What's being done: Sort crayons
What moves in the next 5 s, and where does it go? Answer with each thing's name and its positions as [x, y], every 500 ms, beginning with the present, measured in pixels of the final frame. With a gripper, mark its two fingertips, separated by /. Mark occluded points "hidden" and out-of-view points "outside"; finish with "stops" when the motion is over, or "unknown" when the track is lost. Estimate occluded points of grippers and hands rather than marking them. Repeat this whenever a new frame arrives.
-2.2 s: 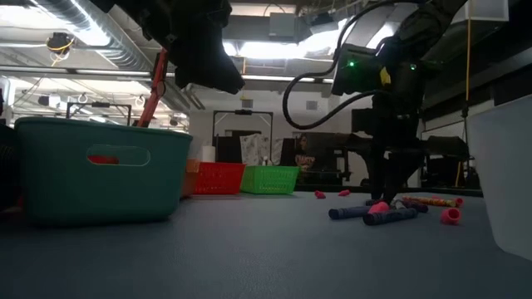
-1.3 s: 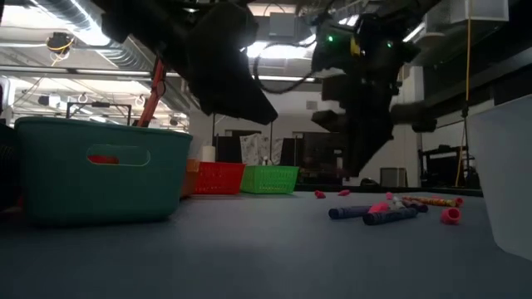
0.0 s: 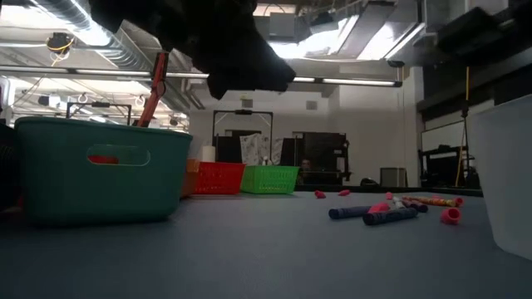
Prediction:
indigo crayon: [354, 212] [354, 212] [354, 212] [354, 212] [354, 212] [354, 212] [354, 212] [345, 211] [347, 210] [325, 175] [299, 140]
dark blue crayon: [391, 216] [391, 216] [391, 216] [391, 216] [391, 216] [391, 216] [391, 216] [391, 216] [401, 217] [408, 218] [408, 218]
robot's left gripper: [289, 89]/[292, 79] [296, 74]/[300, 63] [325, 77]/[331, 65] [359, 134]/[368, 129] [347, 161]/[356, 156] [364, 132]/[376, 126] [341, 205]/[352, 205] [321, 220]/[331, 222] [324, 221]/[324, 221] [305, 175]/[305, 175] [291, 135]/[292, 135]
robot's right gripper: outside outside outside outside/[523, 74] [523, 76]/[495, 81] [472, 107]/[454, 108] [449, 109]/[435, 110] [447, 105]/[433, 106] [448, 99]/[433, 102] stops

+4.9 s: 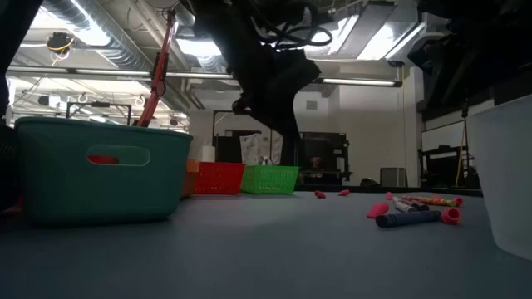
indigo crayon: [308, 143] [259, 130] hidden hidden hidden hidden hidden hidden hidden hidden hidden
gray crayon: [401, 202] [401, 202] [401, 202] [401, 202] [401, 202] [401, 202] [398, 202] [385, 202] [358, 199] [300, 150] [272, 114]
robot's left gripper: [295, 141]/[295, 141] [251, 128]/[251, 128] [200, 146]/[201, 146] [205, 145]/[210, 147] [220, 142]/[227, 144] [225, 140]/[232, 141] [248, 132]/[255, 132] [267, 118]/[272, 117] [250, 123]/[253, 122] [251, 122]/[254, 121] [256, 113]/[260, 112]
robot's right gripper: [447, 99]/[433, 102] [447, 100]/[432, 102] [442, 100]/[429, 102] [404, 114]/[395, 114] [394, 155]/[384, 153] [405, 202]/[393, 199] [404, 205]/[396, 203] [399, 205]/[397, 204] [375, 199]/[374, 199] [299, 145]/[298, 145] [280, 119]/[280, 120]

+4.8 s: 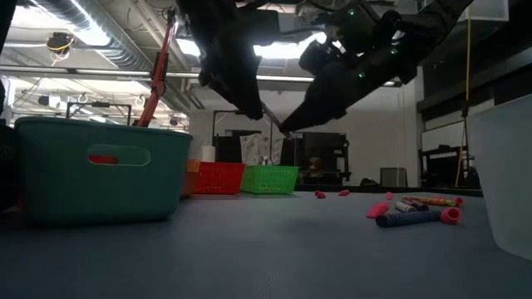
gray crayon: [275, 120] [268, 105] [261, 87] [257, 65] [255, 55] [246, 55] [208, 55] hidden hidden hidden hidden
robot's left gripper: [255, 119]/[258, 118] [240, 95]/[243, 95] [231, 81]/[234, 78] [259, 42]/[261, 36] [261, 36]/[262, 33] [259, 41]/[260, 39] [203, 54]/[203, 51] [128, 47]/[126, 44] [122, 84]/[116, 72] [128, 88]/[119, 70] [129, 88]/[120, 70]
robot's right gripper: [280, 121]/[280, 122] [279, 118]/[279, 118] [266, 90]/[266, 91] [257, 58]/[257, 59] [256, 54]/[256, 55] [260, 66]/[260, 72] [308, 138]/[303, 144] [328, 154]/[321, 159] [333, 155]/[326, 161] [347, 156]/[340, 163] [383, 125]/[381, 127]

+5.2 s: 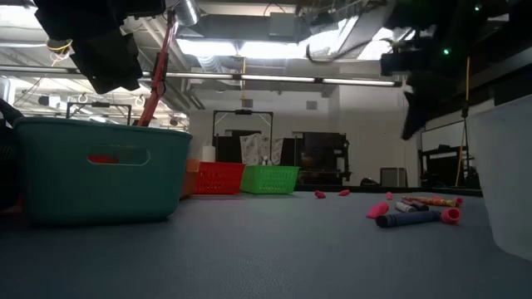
orange crayon: [424, 200] [424, 200] [424, 200] [424, 200] [424, 200] [424, 200] [424, 200] [425, 200] [431, 202] [448, 205] [461, 208]
robot's left gripper: [133, 89]/[126, 72] [137, 89]/[130, 73] [141, 90]/[135, 75] [141, 90]/[135, 74] [141, 90]/[135, 75] [141, 90]/[135, 74] [141, 90]/[135, 74] [141, 90]/[135, 74] [141, 90]/[135, 74] [141, 90]/[134, 74] [145, 91]/[140, 76]
robot's right gripper: [405, 135]/[407, 133] [420, 159]/[422, 155] [417, 181]/[419, 176] [420, 188]/[422, 182] [422, 187]/[424, 181] [423, 191]/[425, 184] [419, 195]/[422, 189] [424, 196]/[427, 189] [430, 199]/[432, 193] [426, 200]/[428, 195] [424, 197]/[424, 196]

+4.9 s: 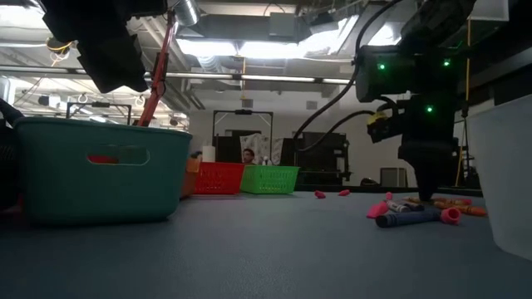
yellow crayon: [430, 202] [426, 202] [426, 202] [420, 202] [420, 202] [412, 198] [349, 165] hidden hidden hidden hidden
robot's left gripper: [143, 90]/[137, 75] [150, 90]/[145, 77] [151, 90]/[146, 76] [151, 90]/[146, 76] [151, 90]/[146, 76] [151, 90]/[146, 76] [152, 90]/[147, 76] [164, 89]/[161, 77] [171, 86]/[168, 73] [197, 68]/[198, 56] [273, 62]/[279, 49]
robot's right gripper: [425, 197]/[425, 196] [417, 196]/[417, 196] [417, 197]/[418, 196] [417, 199]/[419, 196] [425, 201]/[426, 201] [425, 202]/[425, 201] [346, 159]/[346, 159] [282, 114]/[283, 115] [270, 126]/[272, 127] [268, 114]/[273, 117] [299, 66]/[298, 75]

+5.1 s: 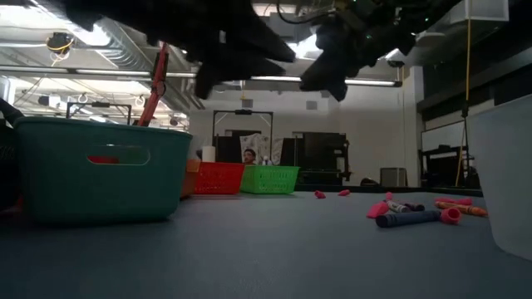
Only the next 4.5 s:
dark blue crayon: [408, 218] [408, 218] [408, 218] [408, 218] [408, 218] [403, 218] [387, 215] [385, 215] [374, 213] [372, 213]
robot's left gripper: [287, 71]/[294, 58] [344, 84]/[352, 72] [338, 97]/[346, 88] [327, 118]/[335, 110] [327, 117]/[335, 110] [327, 117]/[335, 109] [324, 107]/[332, 99] [303, 85]/[308, 77] [301, 67]/[306, 59] [298, 73]/[302, 65]
robot's right gripper: [303, 71]/[303, 80] [306, 81]/[306, 89] [362, 91]/[354, 101] [419, 96]/[401, 105] [443, 166]/[418, 168] [430, 209]/[406, 206] [413, 211]/[393, 206] [413, 210]/[393, 206] [401, 206]/[400, 206] [401, 206]/[399, 206]

